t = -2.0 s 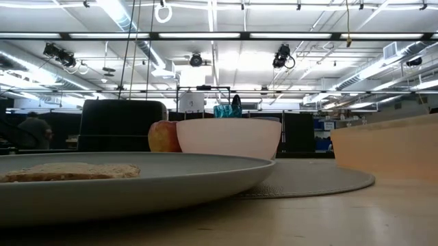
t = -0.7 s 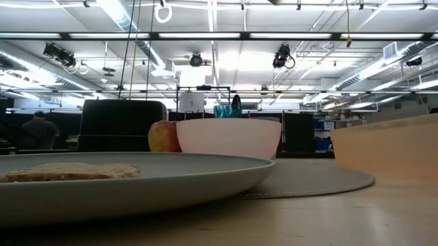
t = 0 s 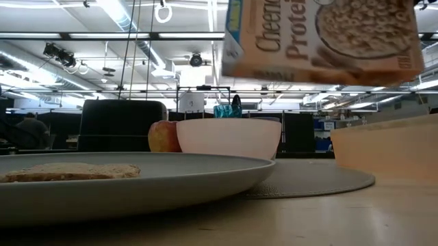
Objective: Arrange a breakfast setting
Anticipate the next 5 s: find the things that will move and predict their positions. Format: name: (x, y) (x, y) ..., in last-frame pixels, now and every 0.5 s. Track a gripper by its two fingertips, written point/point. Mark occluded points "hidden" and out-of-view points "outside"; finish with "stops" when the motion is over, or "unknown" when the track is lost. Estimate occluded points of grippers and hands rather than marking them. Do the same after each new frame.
Cheerios cereal box: (322, 26) (317, 40) (287, 42) (272, 42) (264, 40) (272, 44) (277, 40) (274, 42) (278, 41) (282, 38) (293, 29)
robot's right gripper: outside/(349, 14) outside/(337, 14) outside/(310, 3) outside outside outside outside outside outside outside outside

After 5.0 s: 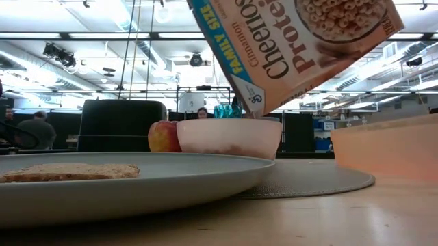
Cheerios cereal box: (293, 29) (320, 35) (349, 22) (363, 10) hidden hidden hidden hidden hidden hidden hidden
robot's right gripper: outside outside/(337, 5) outside/(363, 15) outside outside outside outside outside outside outside outside

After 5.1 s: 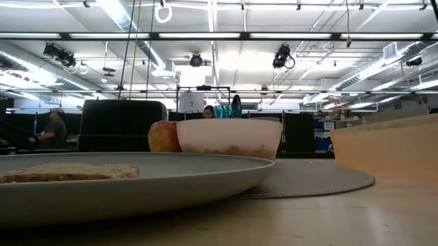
robot's right gripper: outside outside outside outside outside outside outside outside outside outside (198, 27)/(214, 33)

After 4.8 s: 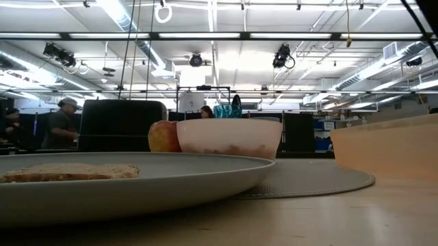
metal spoon: (232, 121) (232, 121) (232, 121) (231, 121) (229, 119) (224, 119) (221, 111) (224, 92) (241, 59) (277, 31) (296, 52)
robot's right gripper: outside (231, 68)/(244, 70) (233, 92)/(243, 94) (231, 105)/(238, 105) (231, 103)/(234, 103) (226, 99)/(227, 99) (222, 97)/(223, 97) (222, 76)/(222, 75) (242, 35)/(243, 35) outside (291, 58)/(291, 59)

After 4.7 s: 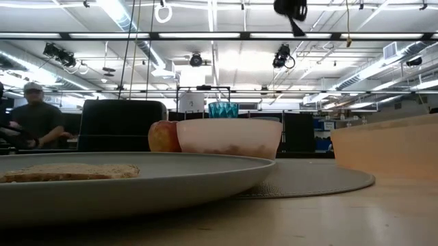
metal spoon: (292, 19) (299, 74) (306, 128) (308, 154) (308, 161) (308, 163) stops
robot's left gripper: outside outside outside outside outside outside outside outside outside (140, 33)/(140, 22) (133, 50)/(133, 40)
robot's right gripper: (280, 6)/(280, 7) (286, 85)/(286, 86) (286, 122)/(286, 123) (291, 145)/(291, 146) (290, 156)/(292, 159) (289, 131)/(292, 139) (282, 78)/(285, 87) outside outside (332, 13)/(330, 16) (349, 35)/(346, 38)

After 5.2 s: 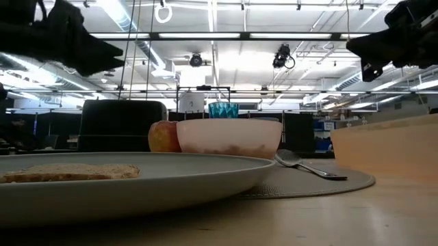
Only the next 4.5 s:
robot's left gripper: (126, 62)/(124, 52) (123, 74)/(119, 65) (121, 68)/(118, 59) (122, 66)/(114, 58) (122, 63)/(115, 53) stops
robot's right gripper: (348, 45)/(346, 48) (347, 62)/(344, 64) stops

